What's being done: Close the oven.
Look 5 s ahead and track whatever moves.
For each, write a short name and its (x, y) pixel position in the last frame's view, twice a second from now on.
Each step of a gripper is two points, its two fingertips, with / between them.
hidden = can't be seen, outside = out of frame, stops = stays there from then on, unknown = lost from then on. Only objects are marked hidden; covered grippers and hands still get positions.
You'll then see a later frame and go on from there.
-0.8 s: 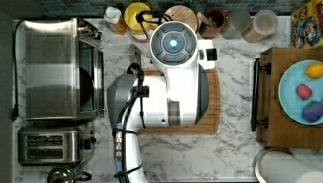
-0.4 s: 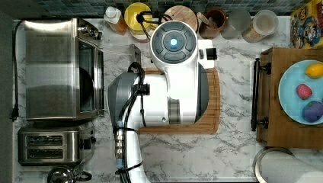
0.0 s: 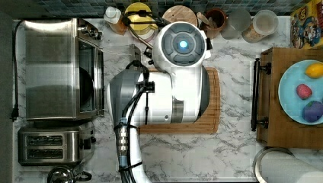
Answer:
gripper: (165, 64)/(160, 61) (160, 60)/(156, 59) (163, 74)/(159, 73) (161, 82)/(157, 81) (159, 84)/(156, 83) (151, 84)/(149, 84) (153, 79)/(150, 79) (145, 78)/(142, 79) (143, 83)/(140, 84) stops

